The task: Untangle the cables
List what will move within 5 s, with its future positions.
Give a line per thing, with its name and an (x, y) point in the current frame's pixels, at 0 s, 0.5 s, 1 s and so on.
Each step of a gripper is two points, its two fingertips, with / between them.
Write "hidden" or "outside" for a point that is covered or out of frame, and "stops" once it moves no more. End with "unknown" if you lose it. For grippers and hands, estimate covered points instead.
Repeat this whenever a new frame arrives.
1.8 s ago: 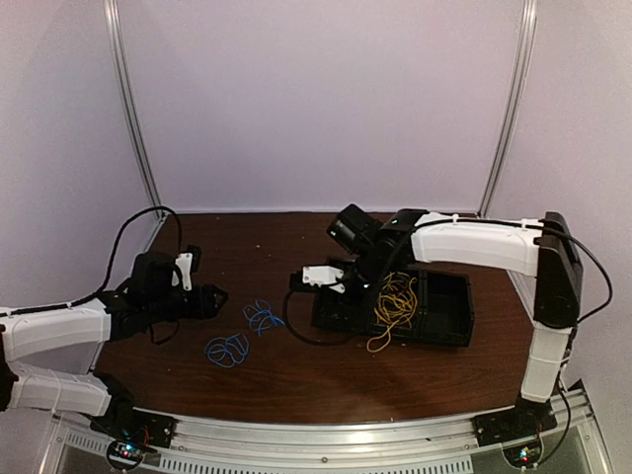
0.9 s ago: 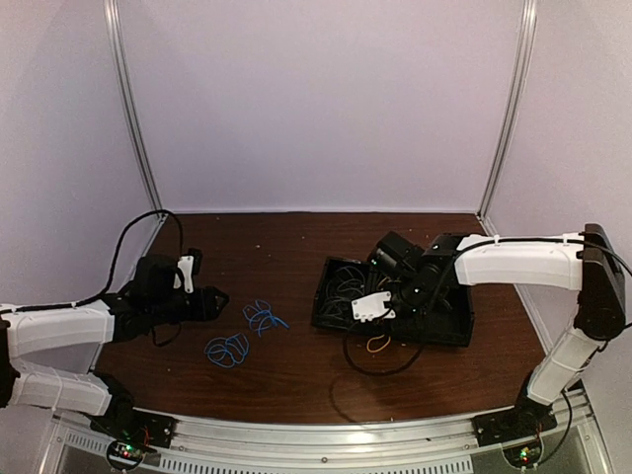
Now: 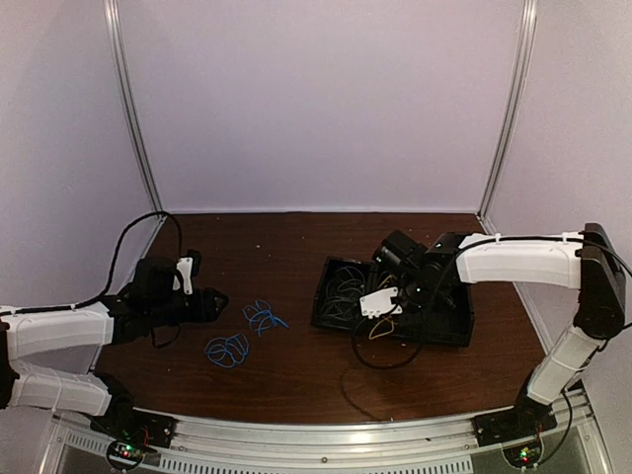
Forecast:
blue cable: (263, 317) (263, 317) (263, 317) (263, 317) (263, 317) (263, 317) (262, 315) (258, 307) (254, 299) (258, 297) (258, 303)
left gripper: (228, 301)/(227, 297) (229, 301)/(228, 297) (231, 299)/(230, 295) (234, 294)/(233, 289) (232, 297)/(231, 293) (231, 304)/(230, 300) (231, 304)/(230, 300) (233, 297)/(232, 292) (236, 289)/(235, 284) stops
right gripper: (392, 324)/(389, 322) (395, 312)/(392, 310) (398, 292)/(391, 289) (358, 271)/(344, 265) (298, 290)/(287, 283) (269, 314)/(261, 308) (254, 315)/(252, 312) (253, 303)/(251, 300) (251, 291)/(250, 288) (253, 289)/(252, 286) (253, 297)/(252, 294)

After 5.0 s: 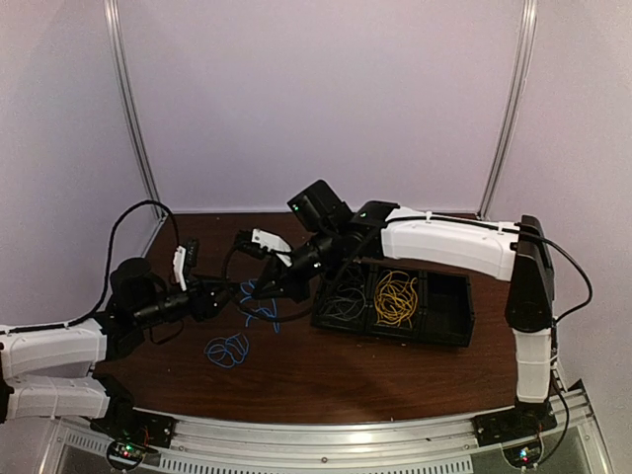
blue cable: (258, 303) (263, 307) (265, 301) (265, 304) (258, 306) (243, 317) (236, 324) (235, 323) (239, 317) (278, 257) (345, 262)
left gripper: (239, 290)/(237, 284) (247, 283)/(245, 279) (247, 287)/(245, 281) (248, 296)/(248, 286) (242, 290)/(242, 283) (231, 299)/(230, 296) (225, 311)/(224, 308) (223, 309)/(222, 306) (219, 302)/(218, 299) (198, 274)/(197, 270) (255, 256)/(254, 252)
right gripper: (253, 297)/(252, 294) (255, 300)/(254, 297) (259, 297)/(258, 294) (259, 300)/(258, 297) (274, 321)/(271, 317) (283, 342)/(278, 338) (266, 333)/(261, 328) (255, 325)/(251, 320) (257, 317)/(256, 313) (357, 223)/(356, 220) (441, 221)/(441, 218)

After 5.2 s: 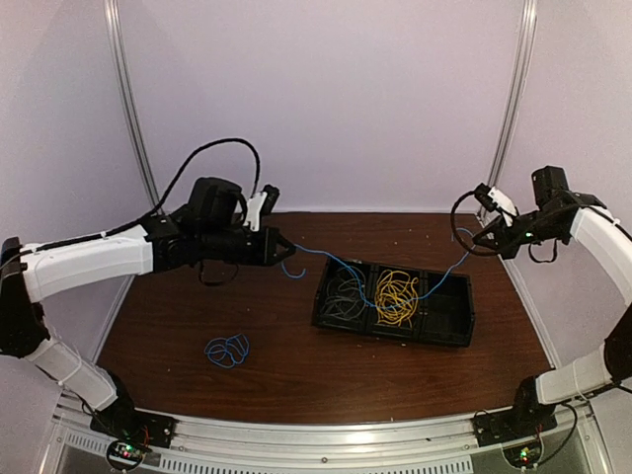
blue cable: (379, 279) (418, 282) (434, 278) (446, 265) (442, 293) (449, 286) (459, 283) (454, 295) (446, 306) (445, 318) (445, 331)
left gripper: (296, 250)/(295, 247) (380, 236)/(379, 233) (423, 228)/(422, 225) (454, 210)/(453, 207) (451, 257)/(450, 255) (466, 234)/(465, 232) (475, 228)/(474, 225) (462, 256)/(461, 253) (448, 283)/(447, 279) (449, 284)/(447, 278) (396, 292)/(394, 285)
right gripper: (473, 241)/(472, 238) (468, 286)/(467, 283) (464, 295)/(463, 292) (464, 294)/(463, 291) (466, 299)/(463, 293) (499, 291)/(496, 285) (520, 284)/(515, 277) (518, 287)/(514, 280) (510, 292)/(507, 285) (496, 296)/(493, 289) (481, 318)/(478, 311)

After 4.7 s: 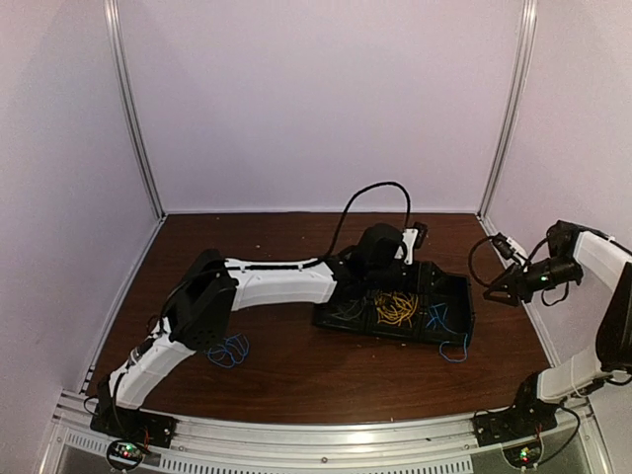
blue cable: (445, 331) (445, 331) (445, 331) (445, 331) (445, 331) (445, 331) (445, 331) (445, 330) (445, 322) (441, 303) (444, 308)
left gripper: (446, 279)/(444, 274) (352, 303)/(350, 295) (274, 321)/(272, 312) (268, 326)/(266, 318) (265, 324)/(263, 317) (262, 321)/(260, 314) (258, 318)/(256, 311) (256, 317)/(254, 310) (256, 318)/(254, 311) (255, 319)/(253, 312) (248, 322)/(248, 313)
right gripper: (486, 299)/(484, 291) (477, 335)/(472, 329) (469, 365)/(462, 362) (471, 368)/(461, 369) (476, 365)/(464, 367) (452, 341)/(441, 339) (470, 356)/(462, 352) (468, 357)/(464, 354) (465, 337)/(462, 334) (456, 311)/(453, 308) (466, 309)/(459, 305)

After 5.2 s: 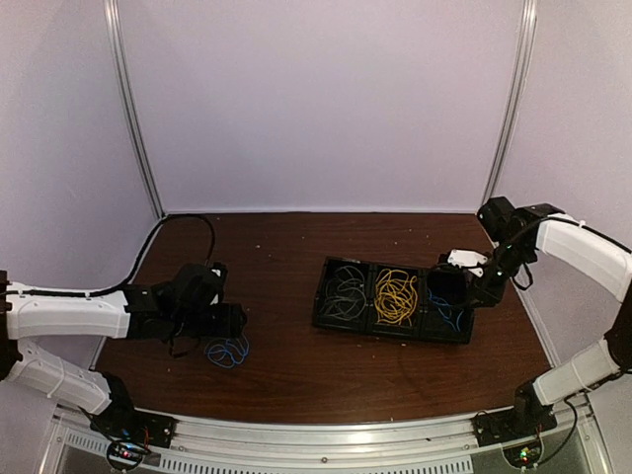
blue cable: (227, 351) (227, 351) (227, 351) (228, 350) (237, 342) (255, 281) (255, 266) (253, 263) (261, 268) (325, 248) (426, 257)
left gripper: (245, 323)/(245, 314) (236, 337)/(241, 328) (232, 343)/(241, 335) (233, 344)/(237, 341) (239, 328)/(241, 326) (252, 246)/(251, 243) (250, 230)/(249, 227) (249, 223)/(248, 220) (240, 220)/(239, 217) (254, 236)/(253, 233) (323, 243)/(322, 238)
right gripper: (470, 308)/(462, 304) (434, 316)/(424, 310) (394, 315)/(384, 309) (383, 314)/(374, 308) (383, 313)/(373, 306) (344, 292)/(335, 276) (294, 280)/(296, 264) (273, 274)/(277, 262) (285, 281)/(286, 276) (368, 243)/(368, 240) (442, 246)/(442, 243)

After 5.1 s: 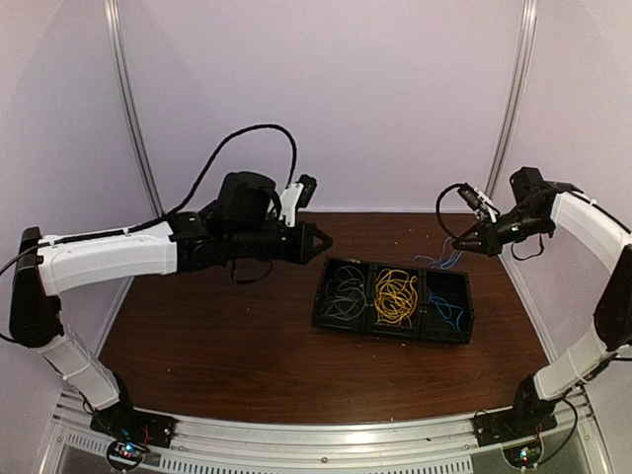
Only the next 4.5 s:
blue cable: (440, 258) (445, 240) (449, 249) (454, 267) (456, 283) (446, 297) (443, 305) stops
left gripper: (333, 244)/(332, 239) (324, 266)/(323, 262) (304, 272)/(303, 267) (292, 279)/(291, 273) (287, 283)/(286, 277) (285, 286)/(284, 280) (283, 288)/(282, 282) (276, 287)/(275, 280) (252, 269)/(251, 261) (230, 245)/(231, 234)
right gripper: (452, 247)/(452, 243) (466, 223)/(466, 219) (477, 217)/(477, 214) (482, 239)/(482, 236) (480, 258)/(480, 254) (454, 280)/(453, 277) (447, 293)/(444, 289) (451, 287)/(446, 282) (458, 251)/(450, 242) (466, 223)/(450, 206)

